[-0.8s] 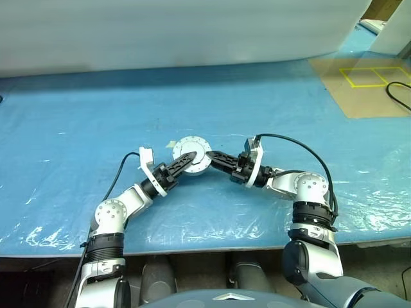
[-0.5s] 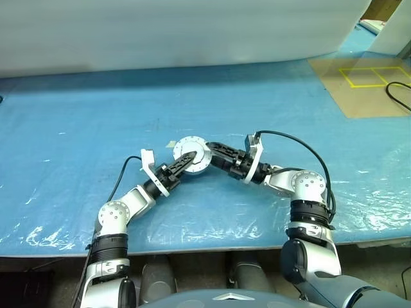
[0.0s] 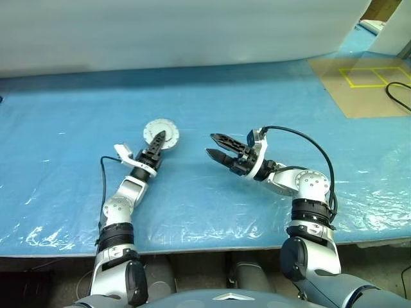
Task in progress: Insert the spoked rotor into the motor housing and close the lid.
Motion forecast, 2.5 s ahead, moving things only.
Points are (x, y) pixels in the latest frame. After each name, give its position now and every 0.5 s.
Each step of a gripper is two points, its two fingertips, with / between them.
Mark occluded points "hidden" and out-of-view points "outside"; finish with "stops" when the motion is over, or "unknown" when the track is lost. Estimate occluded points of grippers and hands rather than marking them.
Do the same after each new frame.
round silver motor housing: (161, 134) (133, 132) (114, 135) stops
left gripper: (164, 131)/(163, 143) (136, 127)/(136, 138) (109, 126)/(110, 139) (94, 127)/(84, 141) (120, 134)/(100, 136) (155, 146)/(134, 139)
right gripper: (211, 135)/(206, 150) (209, 137)/(204, 151) (207, 141)/(203, 153) (202, 150)/(203, 158) (199, 148)/(210, 144) (198, 144)/(213, 133)

